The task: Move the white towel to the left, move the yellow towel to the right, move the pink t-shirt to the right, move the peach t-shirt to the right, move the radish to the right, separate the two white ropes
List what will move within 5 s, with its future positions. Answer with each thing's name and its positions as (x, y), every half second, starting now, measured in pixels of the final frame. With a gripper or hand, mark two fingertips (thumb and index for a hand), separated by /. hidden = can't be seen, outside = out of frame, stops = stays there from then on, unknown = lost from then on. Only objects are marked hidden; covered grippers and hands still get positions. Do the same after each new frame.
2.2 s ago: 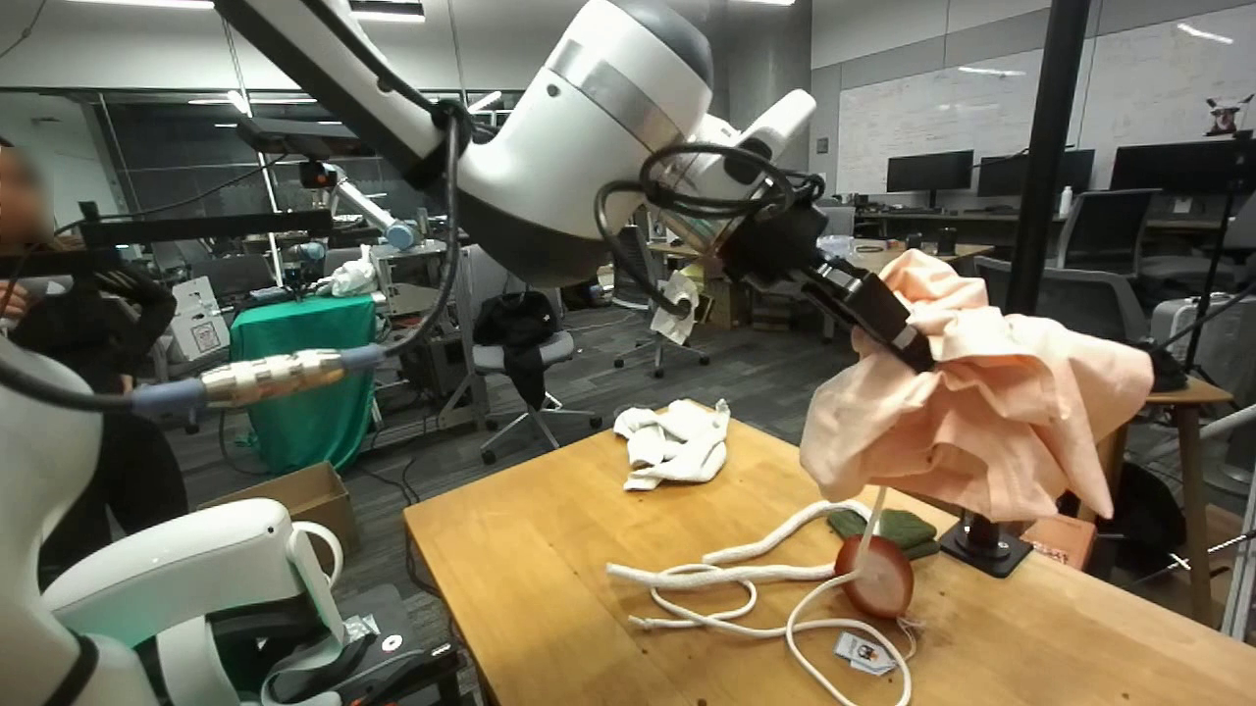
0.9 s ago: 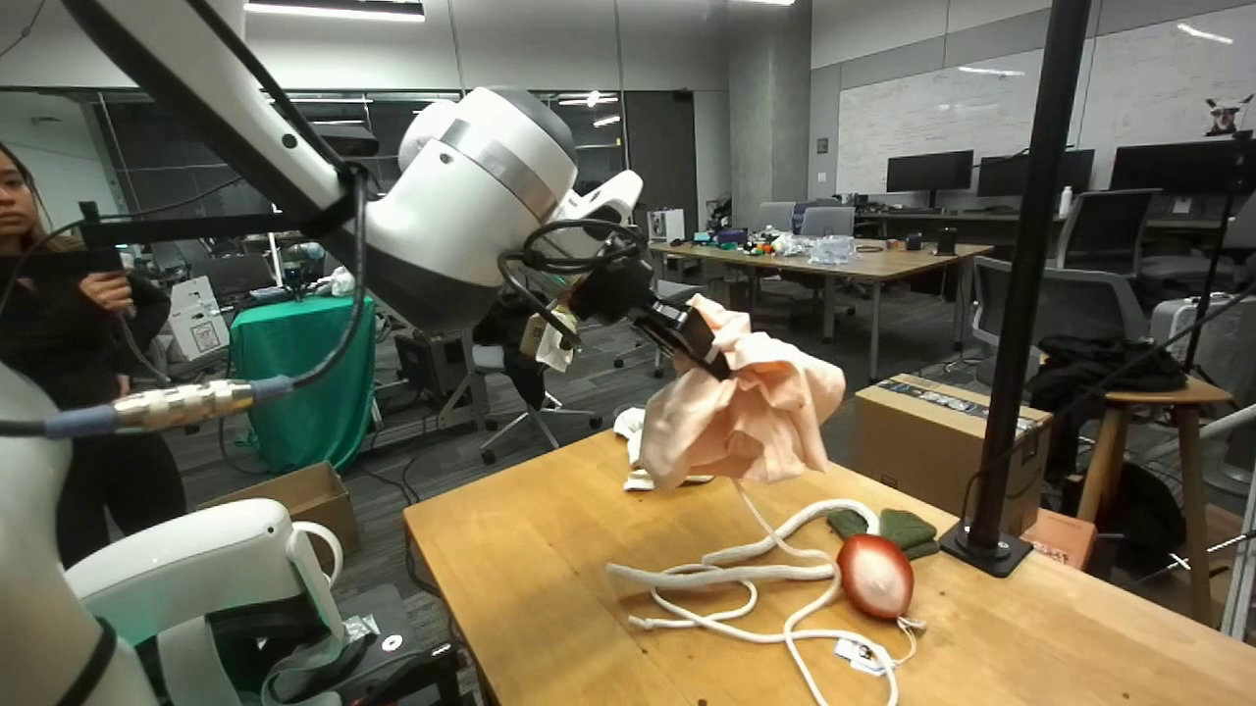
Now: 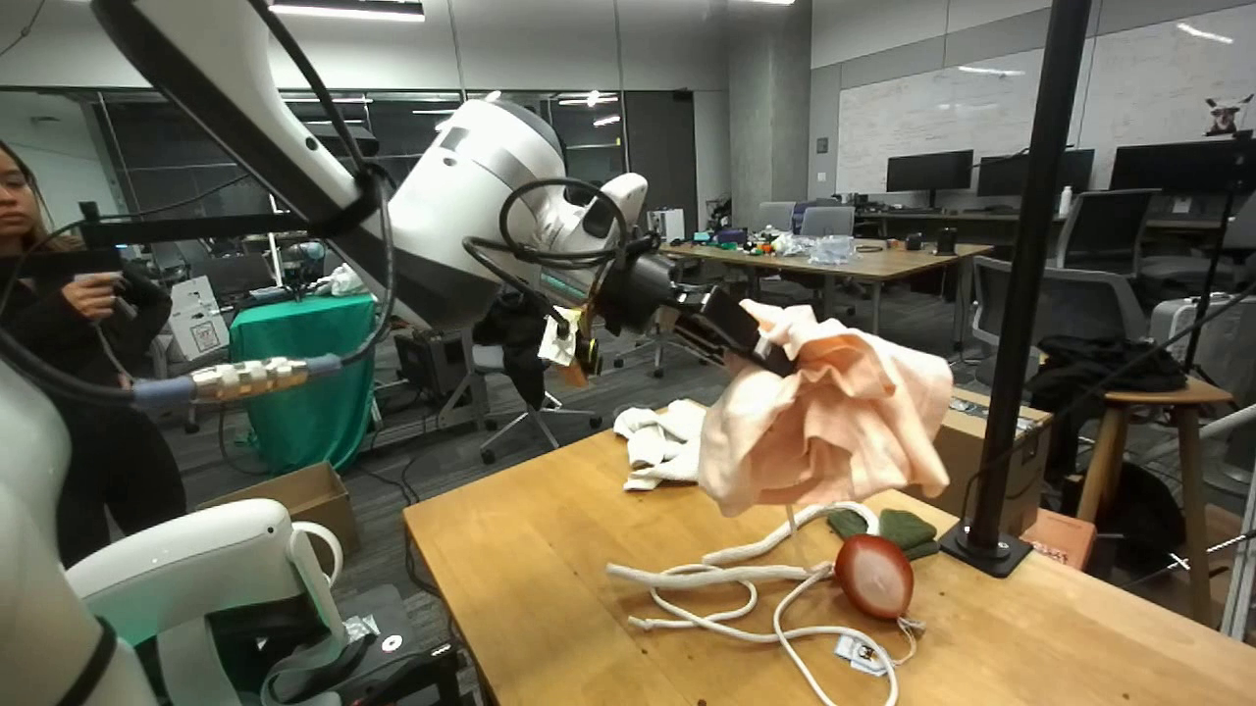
peach t-shirt: (828, 412) (710, 432) (616, 464) (533, 491) (505, 490) stops
human hand on the left: (100, 277)/(122, 278) (115, 273)/(135, 275) (142, 274)/(166, 273) (169, 277)/(195, 271) (183, 274)/(210, 265) (186, 273)/(214, 265) (181, 280)/(209, 273) (169, 291)/(199, 285) (179, 297)/(210, 297) (182, 314)/(216, 312) (193, 335)/(230, 333)
human hand on the right: outside outside outside outside outside (124, 378)/(128, 394) (124, 378)/(128, 394) (132, 378)/(136, 392) (164, 406)/(172, 425) (190, 436)/(195, 457) (187, 454)/(185, 477)
gripper: (792, 362)/(789, 364) (703, 391)/(699, 392) (623, 420)/(617, 421) (540, 448)/(534, 449) (474, 479)/(467, 479) (539, 421)/(512, 422) (574, 412)/(517, 417) (644, 392)/(589, 411) (694, 385)/(639, 408) (747, 376)/(690, 400) (830, 365)/(763, 396)

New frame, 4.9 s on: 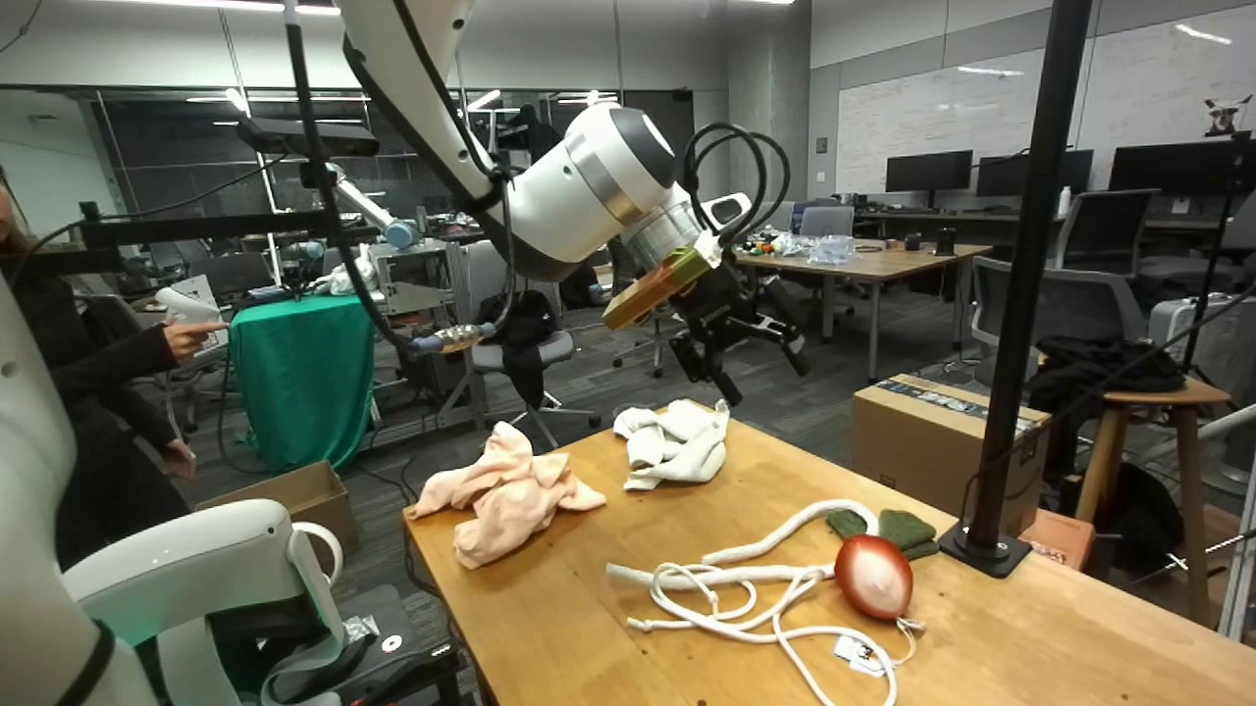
human hand on the left: (188, 328)/(224, 326) (207, 357)/(248, 355) (187, 402)/(231, 401) (170, 440)/(215, 434) (160, 477)/(205, 470) (156, 489)/(199, 478) (151, 493)/(194, 481) (145, 494)/(185, 485) (140, 494)/(174, 490) (124, 488)/(156, 486) (113, 481)/(146, 479)
gripper: (804, 371)/(740, 400) (878, 362)/(805, 394) (911, 402)/(832, 418) (944, 462)/(858, 463) (955, 514)/(866, 503) (961, 563)/(871, 540) (946, 574)/(859, 545) (930, 583)/(846, 550) (910, 598)/(845, 570) (888, 590)/(867, 581) (912, 593)/(895, 586)

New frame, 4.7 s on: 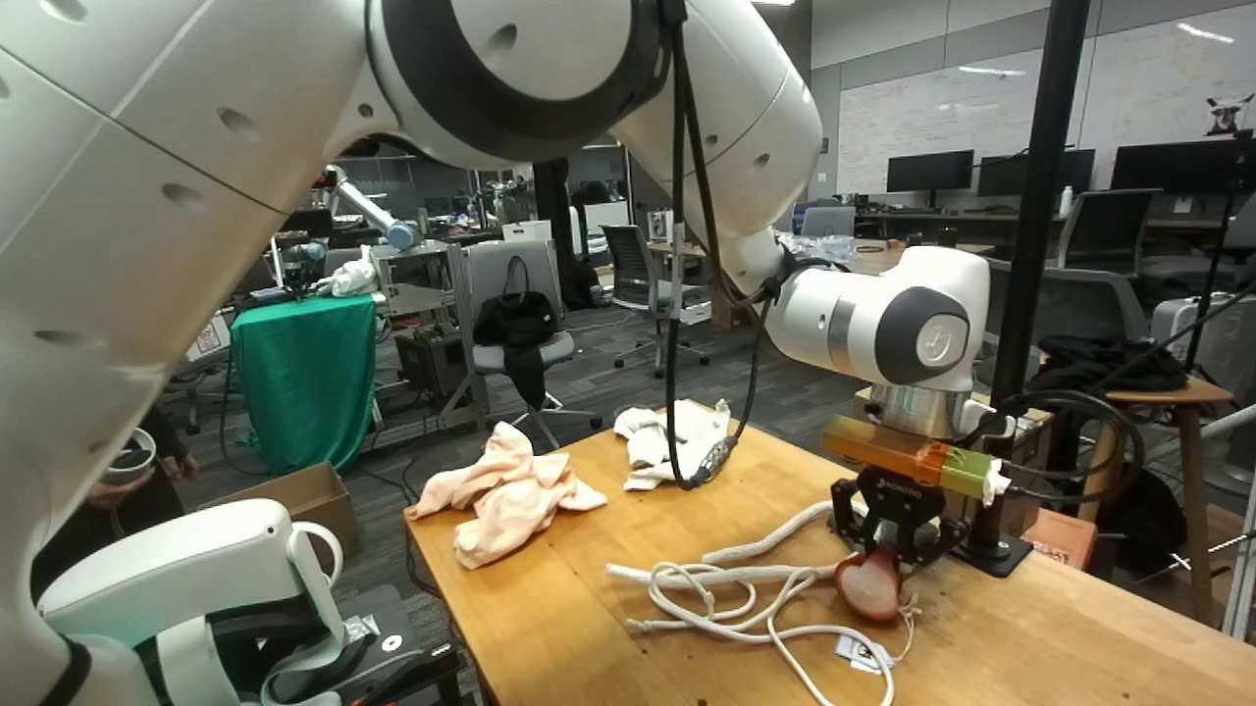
plush radish with green leaves: (873, 569) (912, 574) (958, 575) (1009, 582) (1054, 596) (1079, 608) (1091, 621) (1103, 633) (1111, 640) stops
thick white rope: (757, 551) (770, 557) (788, 566) (808, 577) (818, 582) stops
human hand on the left: (116, 484)/(147, 484) (110, 479)/(145, 475) (101, 485)/(140, 481) (93, 492)/(135, 488) (90, 498)/(133, 494) (90, 498)/(131, 496) (88, 493)/(126, 495) (87, 489)/(120, 495) outside outside (84, 386)/(112, 392)
human hand on the right: (175, 463)/(173, 479) (191, 461)/(189, 480) (197, 460)/(193, 479) (200, 459)/(194, 479) (199, 459)/(193, 479) (199, 459)/(193, 479) (199, 460)/(193, 480) (200, 461)/(194, 480) (205, 461)/(199, 481) (214, 461)/(208, 481) (220, 460)/(213, 478)
gripper: (892, 590)/(875, 582) (939, 590)/(921, 583) (995, 578)/(976, 571) (1048, 583)/(1028, 576) (1091, 592)/(1070, 586) (1095, 605)/(1075, 598) (1089, 605)/(1071, 598) (1101, 613)/(1072, 601) (1120, 603)/(1043, 574) (1065, 568)/(987, 546) (929, 564)/(866, 543)

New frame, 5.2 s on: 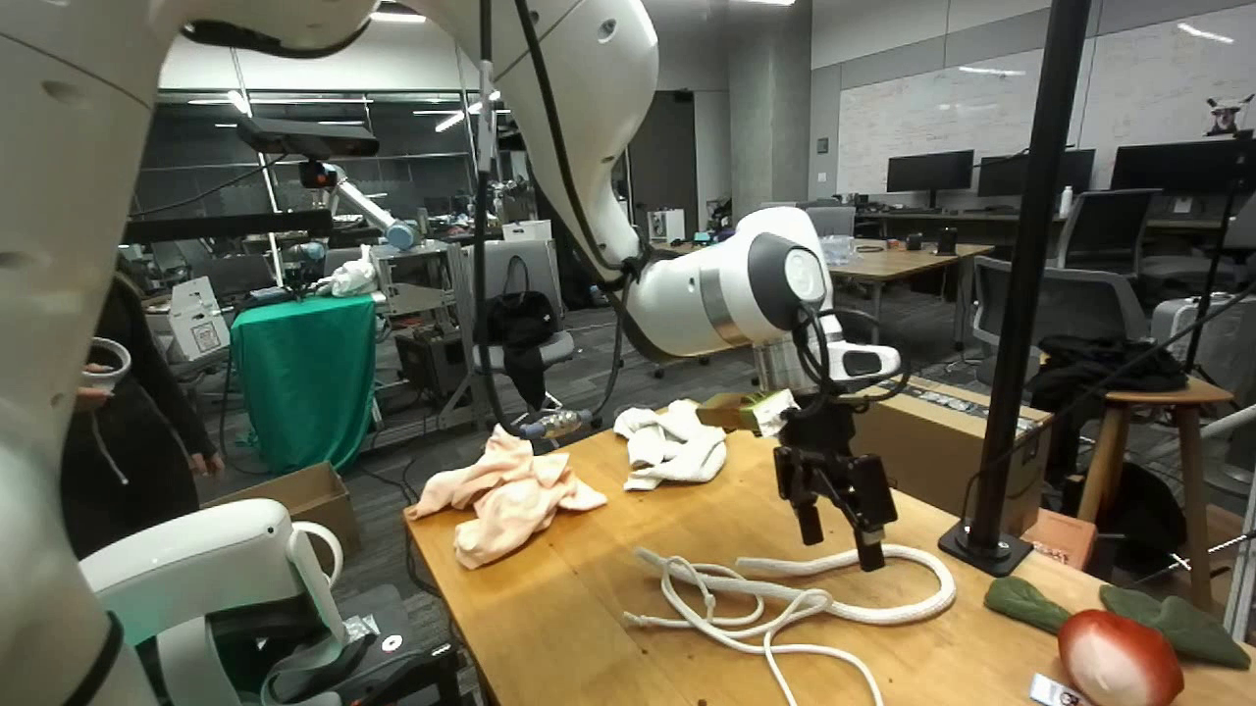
thin white rope: (754, 631) (754, 631) (754, 631) (754, 631) (754, 631) (754, 632) (755, 636) (752, 646) (744, 659) (737, 672) (734, 677)
human hand on the left: (84, 386)/(112, 392) (94, 384)/(128, 389) (105, 389)/(141, 391) (102, 407)/(137, 411) (99, 423)/(135, 427) (92, 434)/(125, 438) (79, 443)/(100, 448) (71, 449)/(84, 455) outside outside outside
human hand on the right: (222, 459)/(214, 477) (225, 457)/(218, 475) (230, 454)/(223, 472) (234, 451)/(228, 470) (236, 450)/(230, 469) (238, 449)/(233, 469) (240, 449)/(235, 469) (243, 450)/(239, 470) stops
gripper: (876, 566)/(819, 544) (782, 575)/(737, 549) (733, 573)/(693, 545) (714, 586)/(677, 553) (716, 602)/(681, 564) (715, 632)/(683, 587) (725, 653)/(693, 604) (737, 689)/(708, 632) outside/(694, 675) outside/(683, 694) outside

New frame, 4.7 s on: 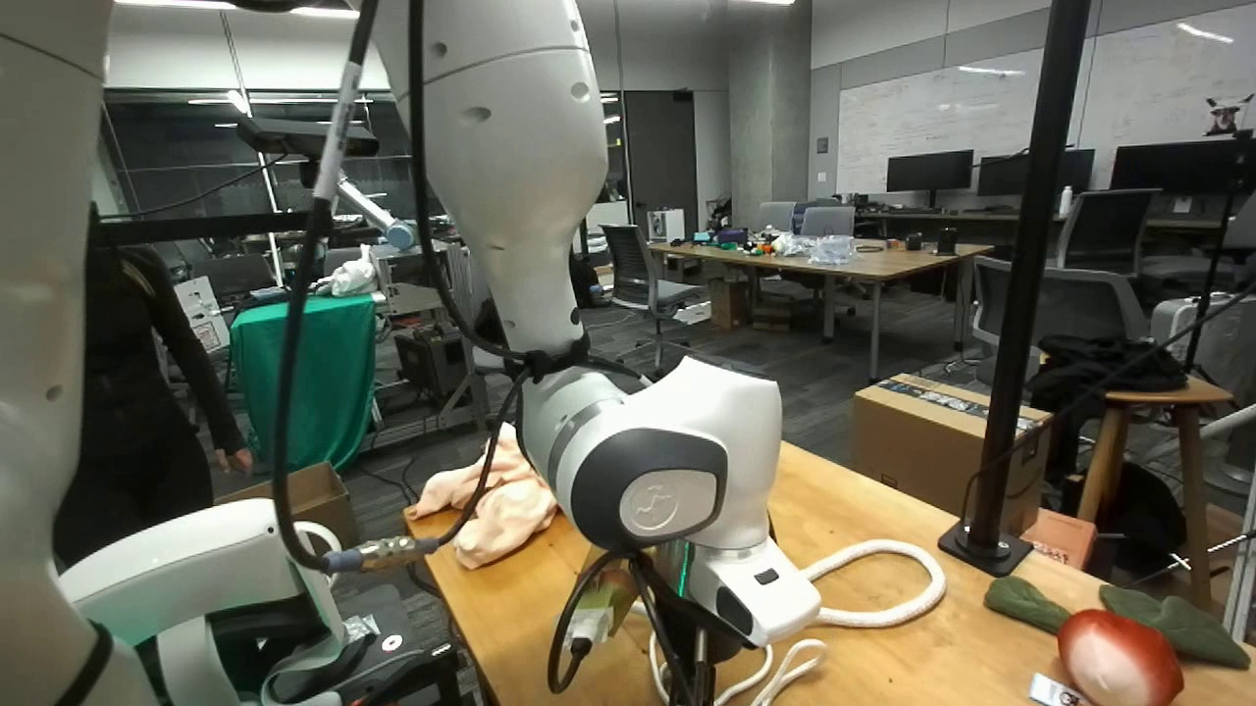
human hand on the left: outside outside outside (83, 360)/(119, 364) (92, 382)/(132, 387) (100, 402)/(145, 408) (96, 406)/(143, 412) (104, 406)/(150, 411) (112, 406)/(157, 410) stops
gripper: outside/(685, 704) outside outside/(667, 694) (657, 651)/(634, 592) (658, 568)/(621, 534) (701, 570)/(657, 536) (683, 606)/(641, 563) (665, 615)/(621, 568) (651, 617)/(605, 571) (643, 621)/(600, 576) (643, 628)/(599, 585)

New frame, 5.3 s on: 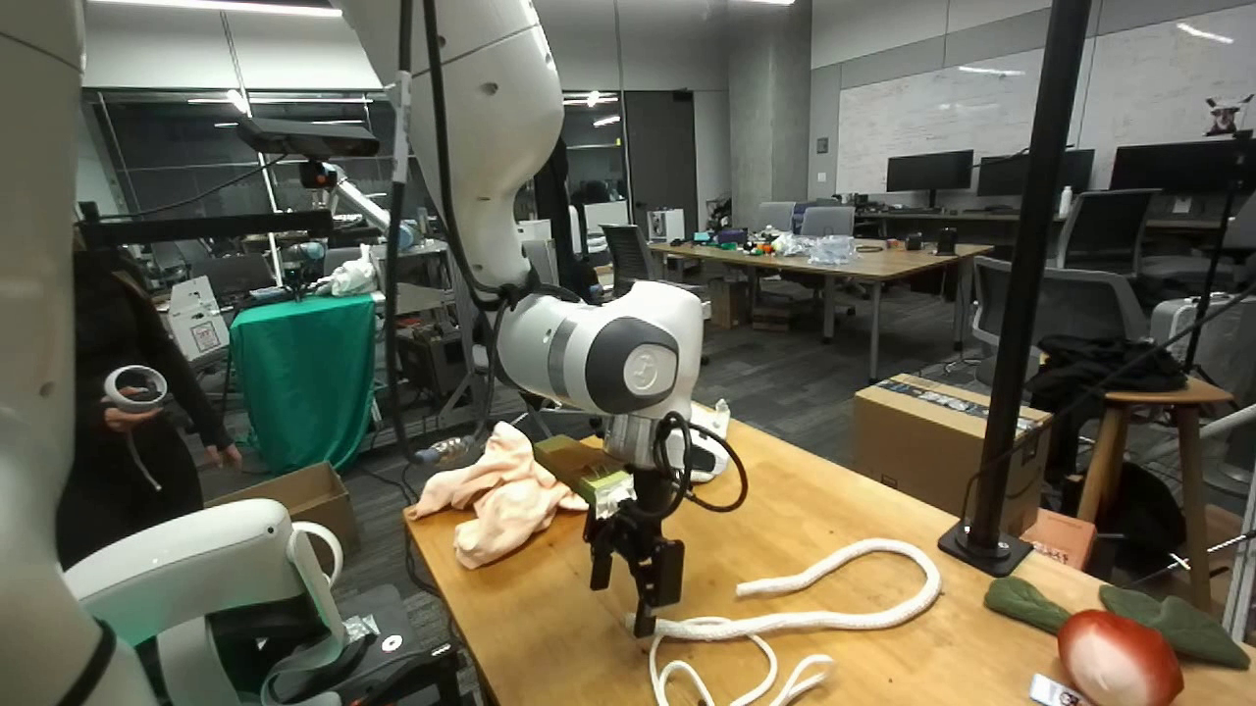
thick white rope: (809, 594) (809, 594) (811, 593) (813, 592) (819, 586) (825, 580) (830, 574) stops
human hand on the left: (120, 410)/(163, 412) (120, 410)/(161, 412) (120, 410)/(161, 412) (121, 409)/(162, 411) (146, 397)/(184, 398) (171, 385)/(207, 386) (193, 373)/(227, 373) (202, 363)/(235, 363) (197, 345)/(233, 346) (162, 306)/(200, 305) (128, 273)/(167, 269)
gripper: (643, 632)/(600, 590) (636, 631)/(611, 607) (627, 617)/(626, 617) (636, 615)/(634, 613) (664, 608)/(663, 607) (655, 569)/(654, 569) (660, 535)/(659, 535) (667, 518)/(666, 518) (663, 503)/(655, 499) (664, 494)/(633, 485) (663, 417)/(613, 418)

